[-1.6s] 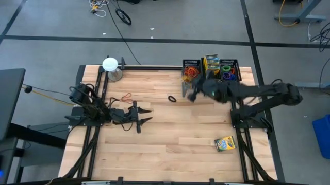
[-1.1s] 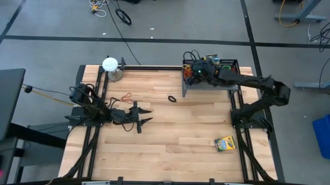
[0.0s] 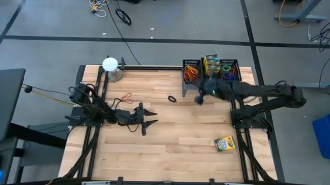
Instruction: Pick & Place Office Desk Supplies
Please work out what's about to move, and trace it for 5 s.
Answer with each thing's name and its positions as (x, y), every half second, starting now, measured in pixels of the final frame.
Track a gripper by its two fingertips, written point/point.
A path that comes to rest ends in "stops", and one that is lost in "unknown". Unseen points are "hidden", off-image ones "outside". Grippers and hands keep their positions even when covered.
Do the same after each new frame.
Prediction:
red coiled cord: (127, 98) hidden hidden hidden hidden (127, 98) (137, 102) (147, 106) (161, 114) (169, 120) (170, 121)
robot's left gripper: (157, 114)/(158, 120) (163, 112)/(164, 117) (151, 110)/(152, 111) (131, 104)/(133, 105) (124, 96)/(128, 99) (122, 97)/(126, 100) (124, 99)/(124, 99) (144, 99)/(144, 99) (165, 108)/(165, 108) (173, 115)/(173, 115) (173, 116)/(173, 116)
robot's right gripper: (194, 83)/(195, 82) (192, 114)/(192, 113) (193, 117)/(193, 116) (194, 117)/(194, 116) (194, 117)/(194, 116) (194, 117)/(194, 116) (194, 117)/(194, 116) (194, 117)/(194, 116) (194, 117)/(194, 116) (188, 122)/(188, 121) (174, 127)/(174, 122)

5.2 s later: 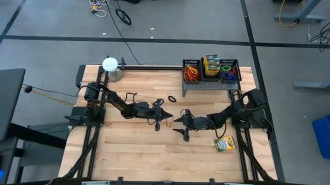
red coiled cord: (170, 121) (169, 121) (169, 121) (170, 118) (177, 100) (184, 82) (188, 72) (189, 72) stops
robot's left gripper: (173, 116)/(173, 116) (173, 115)/(173, 116) (173, 117)/(173, 117) (171, 114)/(171, 115) (157, 108)/(157, 114) stops
robot's right gripper: (173, 129)/(174, 121) (170, 123)/(172, 115) (167, 120)/(168, 114) (167, 118)/(167, 118) (169, 111)/(169, 111) (184, 74)/(184, 74) (190, 63)/(190, 63) (193, 64)/(195, 62) (193, 68)/(199, 64) (194, 68)/(200, 64) (196, 66)/(201, 57)

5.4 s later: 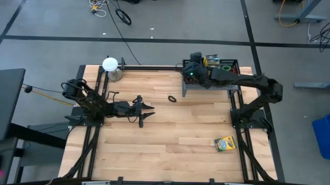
robot's left gripper: (155, 108)/(155, 113) (155, 108)/(155, 113) (155, 109)/(155, 113) (155, 109)/(155, 113) (155, 109)/(155, 113) (156, 105)/(156, 109) (176, 76)/(177, 80) (186, 69)/(187, 71) (185, 63)/(186, 63) (184, 66)/(185, 68) (177, 65)/(179, 70)
robot's right gripper: (194, 65)/(193, 57) (192, 64)/(192, 56) (191, 70)/(194, 63) (195, 62)/(201, 59) (192, 64)/(199, 58) (190, 69)/(199, 61) (189, 69)/(197, 60) (189, 67)/(197, 60) (187, 70)/(194, 62) (189, 70)/(197, 61) (192, 70)/(199, 61)

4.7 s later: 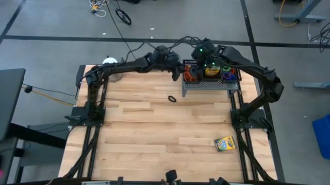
black coiled cord: (172, 99) (172, 99) (172, 99) (172, 99) (172, 99) (173, 104) (176, 118) (177, 122) stops
robot's left gripper: (184, 65)/(186, 70) (176, 66)/(177, 70) (167, 77)/(167, 78) (161, 98)/(161, 99) (169, 99)/(170, 103) (171, 99)/(171, 104) (172, 114)/(172, 114) (176, 124)/(176, 124) (176, 125)/(176, 125) (176, 126)/(176, 126) (174, 124)/(173, 128)
robot's right gripper: (189, 70)/(197, 61) (192, 69)/(198, 61) (194, 71)/(195, 68) (192, 98)/(192, 98) (189, 121)/(189, 121) (190, 124)/(190, 123) (191, 127)/(191, 126) (186, 132)/(186, 126) (179, 126)/(179, 120) (178, 125)/(178, 125) (178, 125)/(178, 125)

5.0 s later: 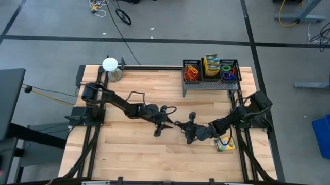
black coiled cord: (178, 124) (190, 105) (201, 91) (211, 84) (220, 77) hidden (227, 73) stops
yellow crayon box: (225, 144) (225, 144) (225, 144) (225, 144) (225, 144) (225, 144) (225, 144) (225, 144) (223, 145) (212, 149) (210, 148)
robot's left gripper: (174, 124)/(173, 128) (159, 109)/(159, 112) (154, 104)/(155, 107) stops
robot's right gripper: (178, 125)/(178, 125) (182, 118)/(182, 118) (213, 81)/(213, 80) (233, 66)/(234, 66) (229, 66)/(231, 65) (230, 68)/(237, 65) (228, 93)/(228, 93) (228, 127)/(229, 127) (236, 139)/(236, 139) (215, 141)/(215, 140) (212, 145)/(214, 142)

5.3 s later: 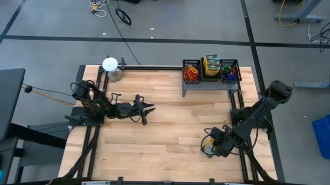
yellow crayon box: (210, 147) (209, 148) (208, 148) (206, 139) (204, 131) (204, 131) (205, 129) (204, 122) (204, 117) stops
robot's right gripper: (213, 144)/(214, 140) (213, 145)/(215, 141) (210, 144)/(210, 144) (207, 126)/(208, 126) (204, 123)/(204, 123) (205, 128)/(205, 126) (205, 128)/(206, 123) (205, 129)/(207, 123) (203, 117)/(205, 112) (204, 112)/(206, 106) (204, 112)/(206, 107)

